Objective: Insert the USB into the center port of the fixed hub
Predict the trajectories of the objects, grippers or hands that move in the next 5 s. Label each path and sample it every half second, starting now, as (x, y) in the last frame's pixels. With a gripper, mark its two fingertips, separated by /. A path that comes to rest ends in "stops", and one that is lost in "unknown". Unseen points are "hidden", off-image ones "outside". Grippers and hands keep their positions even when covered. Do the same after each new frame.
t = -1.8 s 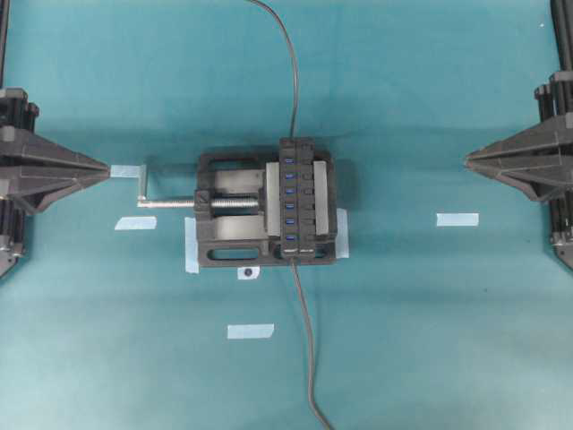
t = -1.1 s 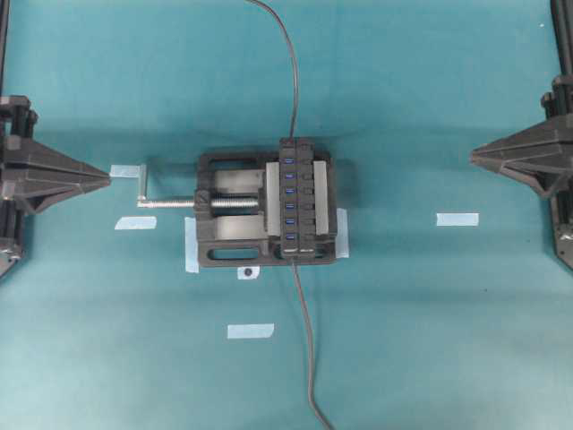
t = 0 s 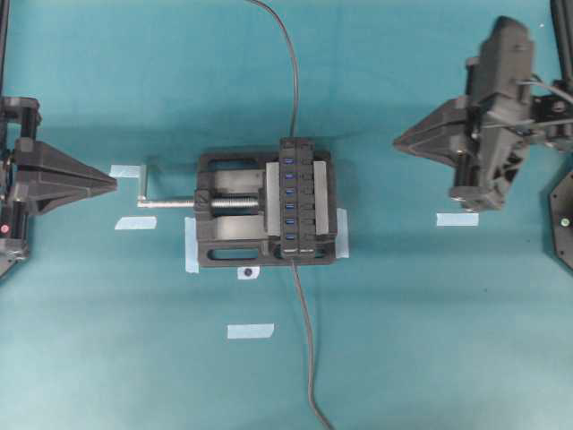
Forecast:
robot's right gripper: (399, 141)/(399, 141) (372, 135)/(372, 134) (339, 136)/(339, 135) (316, 136)/(316, 136) (310, 141)/(310, 140) (308, 141)/(308, 140) (301, 139)/(302, 134) (292, 160)/(300, 112) (285, 160)/(292, 117) (284, 151)/(289, 123) (284, 142)/(285, 136)

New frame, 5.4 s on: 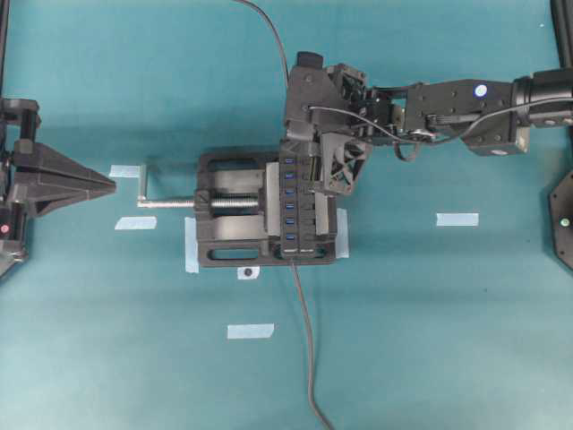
black USB plug with cable: (289, 143) (286, 140) (283, 139) (286, 148) (286, 163) (286, 174) (286, 184) stops
robot's right gripper: (284, 142)/(285, 136) (281, 136)/(282, 131) (281, 138)/(281, 133) (284, 146)/(284, 140) (285, 161)/(286, 156) (284, 171)/(284, 166) (283, 182)/(283, 176) stops

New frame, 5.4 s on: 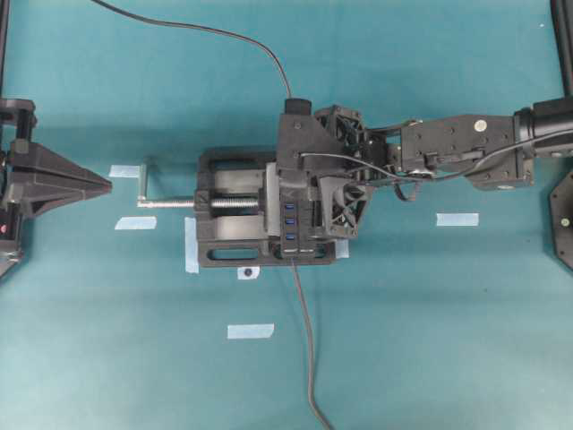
robot's right gripper: (287, 186)/(287, 181) (288, 187)/(288, 182) (290, 187)/(291, 182) (293, 189)/(293, 184) (295, 190)/(296, 185) (292, 194)/(293, 182) (291, 210)/(296, 166) (289, 208)/(294, 164) (298, 203)/(303, 157) (318, 200)/(322, 152) (342, 200)/(345, 151)

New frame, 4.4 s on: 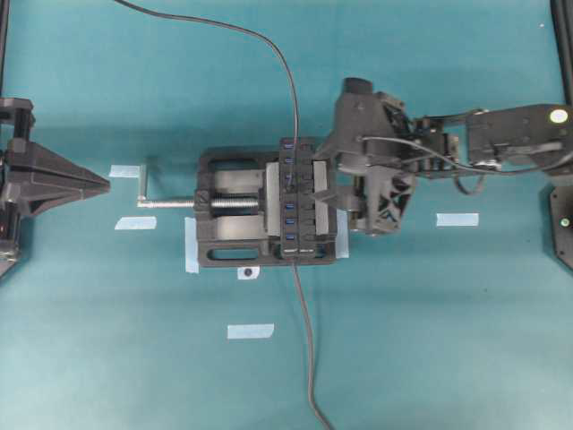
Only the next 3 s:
robot's right gripper: (314, 200)/(318, 152) (339, 200)/(342, 151) (355, 202)/(358, 152) (361, 209)/(362, 159) (365, 212)/(366, 161) (373, 211)/(374, 161) (371, 211)/(372, 160)

